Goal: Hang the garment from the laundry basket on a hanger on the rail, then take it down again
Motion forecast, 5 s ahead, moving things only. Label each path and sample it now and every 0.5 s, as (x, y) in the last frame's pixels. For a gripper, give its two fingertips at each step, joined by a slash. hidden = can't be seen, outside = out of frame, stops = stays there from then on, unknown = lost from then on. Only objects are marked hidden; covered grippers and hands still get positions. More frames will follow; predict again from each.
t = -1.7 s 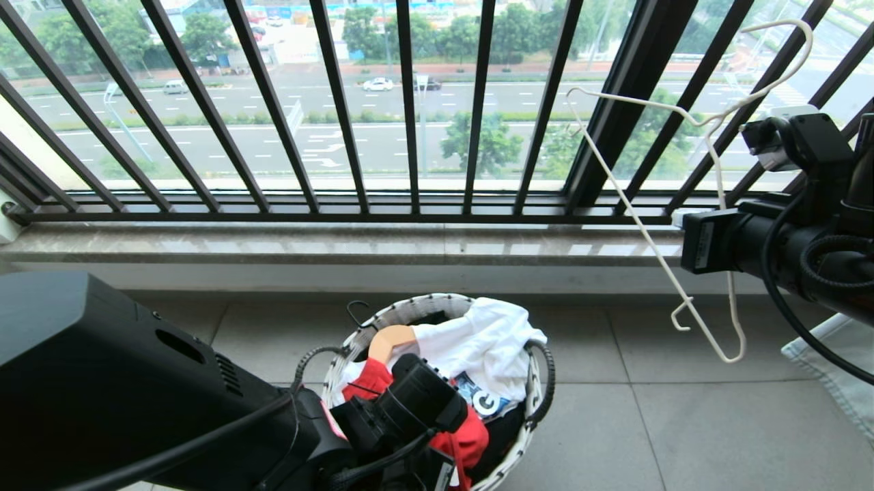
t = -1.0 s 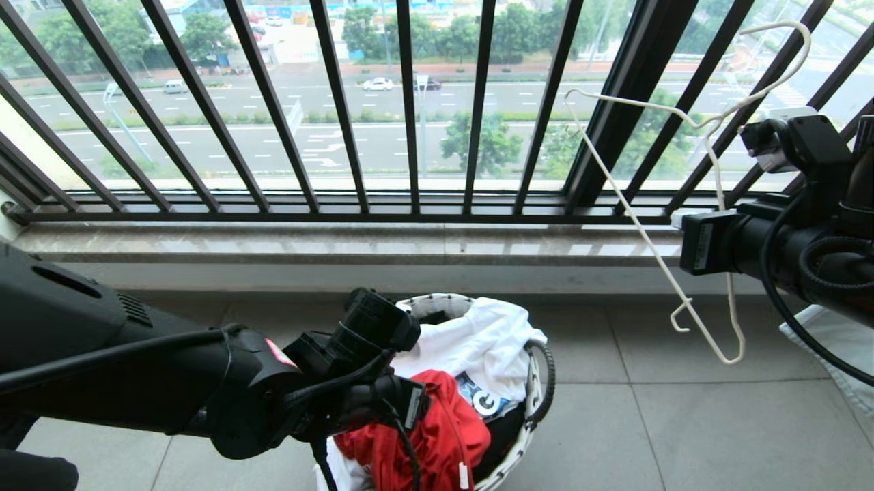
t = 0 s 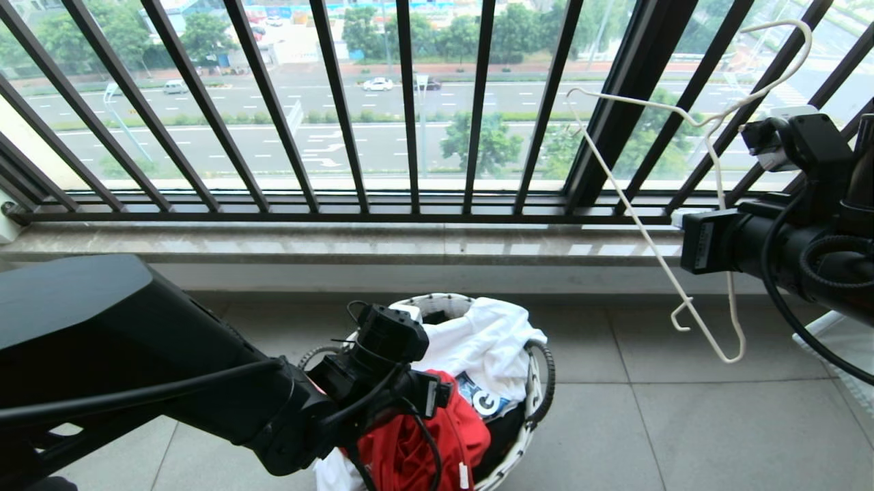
red T-shirt: (415, 428) (413, 424) (411, 420) (409, 415) (406, 402) (406, 427) stops
robot's left gripper: (396, 371)/(457, 386) (409, 380)/(444, 389) (427, 355)/(430, 355) (408, 322)/(412, 323) (384, 276)/(388, 277) (395, 354)/(398, 355) (387, 390)/(400, 398) (360, 370)/(406, 399) (342, 358)/(396, 407) (352, 357)/(383, 438) (365, 347)/(384, 427)

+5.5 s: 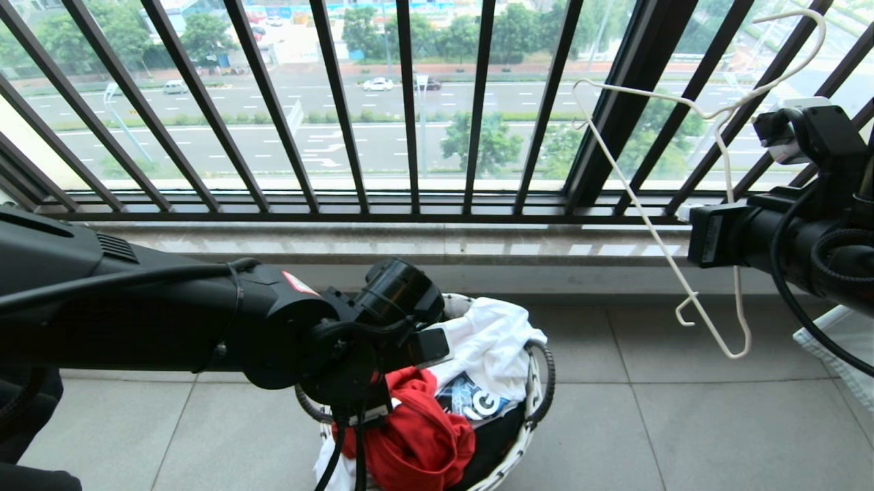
robot's left gripper: (365, 333)/(383, 408) (359, 336)/(374, 412) (354, 344)/(367, 422) (363, 351)/(372, 428) (366, 366)/(373, 447) (369, 371)/(375, 451) (368, 383)/(373, 440) (378, 407)/(378, 410) (374, 375)/(375, 378) (339, 353)/(341, 356) (344, 331)/(347, 333)

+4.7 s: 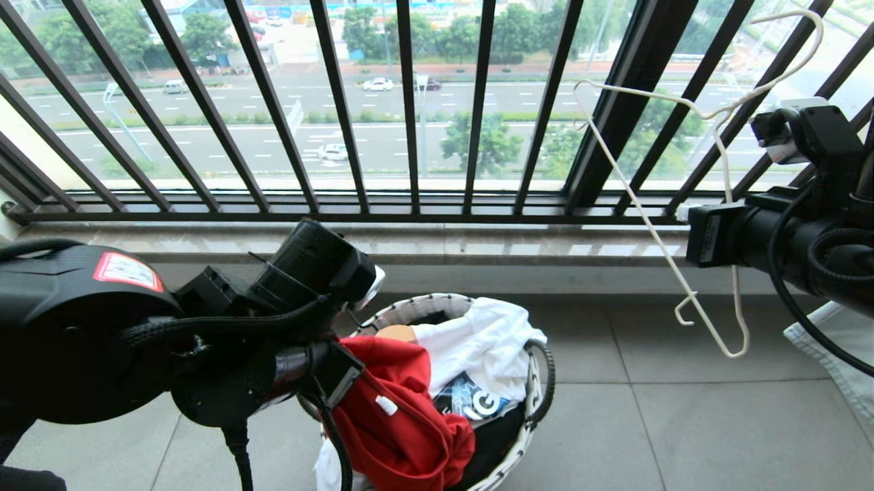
red T-shirt: (397, 417) (396, 413) (397, 416) (397, 423) (397, 430) (394, 428) (391, 432) (388, 435) (387, 427) (384, 413) (382, 398)
white wire hanger: (695, 177) (684, 183) (680, 187) (677, 190) (674, 193) (665, 201) (660, 203) (660, 202) (646, 217) (637, 263) (630, 306)
robot's left gripper: (331, 347)/(334, 349) (346, 331)/(349, 333) (347, 336)/(350, 337) (346, 341)/(349, 343) (348, 348)/(350, 350) (353, 341)/(356, 343) (353, 341)/(356, 343) (354, 343)/(357, 345) (360, 319)/(363, 321) (351, 285)/(354, 287) (348, 260)/(351, 261)
robot's right gripper: (682, 216)/(685, 215) (675, 220)/(679, 220) (673, 223)/(676, 222) (668, 226)/(672, 226) (666, 228)/(669, 227) (658, 233)/(661, 233) (656, 236)/(659, 235) (654, 237)/(657, 236) (651, 244)/(654, 243) (632, 287)/(635, 286) (656, 372)/(658, 370)

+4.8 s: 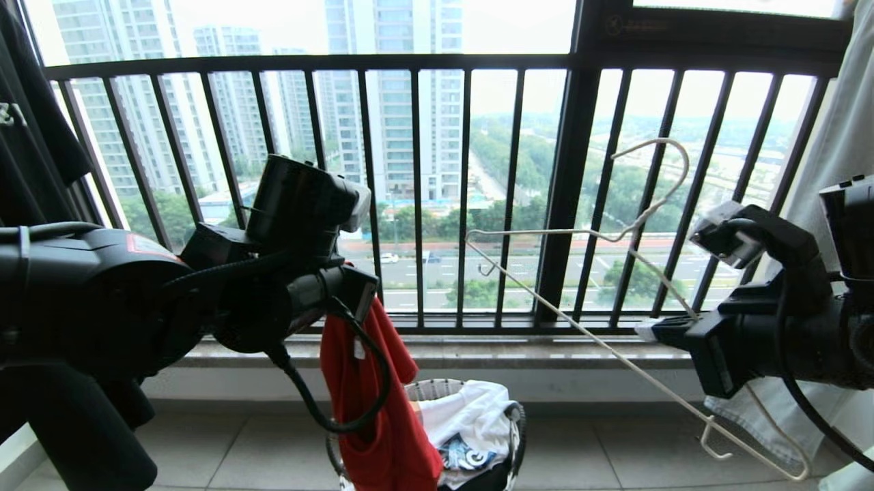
red T-shirt: (381, 402) (384, 392) (387, 382) (388, 376) (388, 372) (391, 374) (396, 379) (405, 381) (396, 368) (398, 359) (409, 356)
white wire hanger: (635, 300) (622, 314) (609, 328) (600, 333) (595, 331) (593, 331) (594, 332) (596, 332) (599, 336) (601, 331) (602, 324)
robot's left gripper: (346, 270)/(349, 272) (347, 254)/(350, 254) (358, 224)/(362, 224) (356, 205)/(360, 205) (359, 201)/(363, 201) (387, 228)/(391, 228) (394, 215)/(398, 215) (427, 216)/(432, 217) (387, 193)/(391, 193) (394, 190)/(399, 190) (402, 185)/(407, 186)
robot's right gripper: (643, 333)/(645, 331) (642, 403)/(643, 400) (627, 403)/(629, 400) (617, 376)/(618, 374) (610, 376)/(612, 373) (605, 380)/(607, 378) (615, 370)/(617, 368) (624, 359)/(626, 357) (633, 361)/(636, 358) (626, 353)/(628, 351) (632, 342)/(634, 340)

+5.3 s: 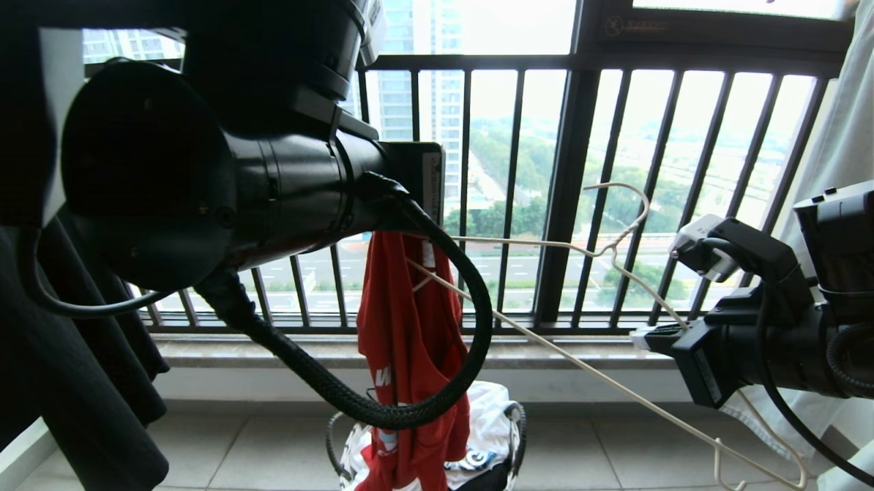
robot's left gripper: (400, 179)/(405, 180) (381, 175)/(386, 175) (403, 182)/(408, 182) (385, 182)/(390, 182) (404, 187)/(408, 187) (418, 189)/(423, 190) (394, 173)/(399, 174) (426, 184)/(430, 184) (441, 174)/(446, 175) (386, 160)/(391, 161) (378, 166)/(382, 167)
robot's right gripper: (640, 340)/(642, 338) (649, 339)/(652, 337) (642, 340)/(645, 338) (647, 350)/(649, 348) (644, 348)/(646, 345) (638, 350)/(640, 348) (641, 353)/(643, 351) (630, 338)/(632, 336) (621, 354)/(623, 352) (627, 348)/(628, 345) (636, 345)/(637, 343)

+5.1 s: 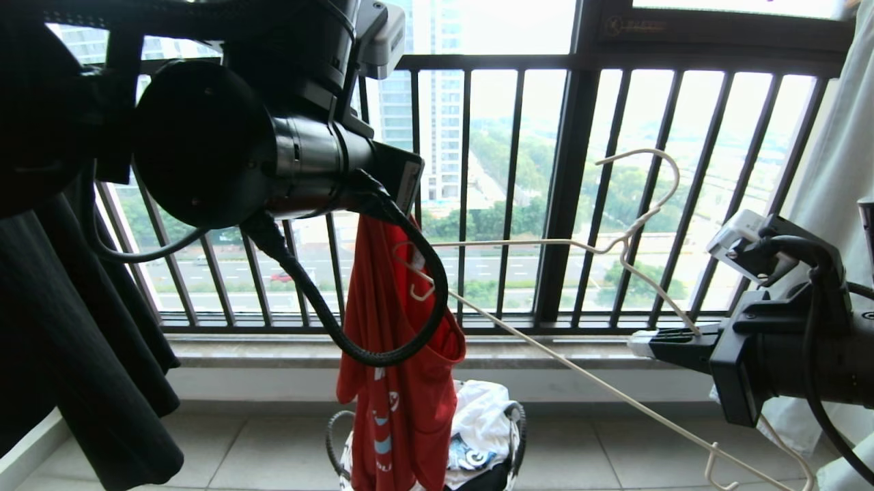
red T-shirt: (400, 353) (405, 355) (411, 357) (418, 358) (427, 355) (417, 336) (410, 325) (419, 330) (430, 336) (444, 341) (451, 341)
white wire hanger: (615, 323) (615, 323) (616, 323) (612, 321) (590, 310) (548, 281) (519, 277) (512, 272) (505, 268) (496, 267) (494, 269)
robot's left gripper: (380, 168)/(384, 169) (387, 174)/(390, 175) (415, 183)/(418, 185) (428, 188)/(431, 189) (450, 191)/(454, 192) (451, 162)/(455, 162) (430, 144)/(435, 145) (441, 151)/(446, 152) (486, 170)/(490, 170) (523, 187)/(528, 188) (540, 182)/(546, 183)
robot's right gripper: (635, 346)/(637, 344) (637, 353)/(639, 350) (637, 354)/(639, 351) (631, 351)/(632, 348) (620, 339)/(621, 336) (574, 310)/(576, 308) (551, 304)/(553, 302) (549, 302)/(551, 301) (534, 298)/(536, 296) (527, 296)/(529, 295) (525, 298)/(527, 296)

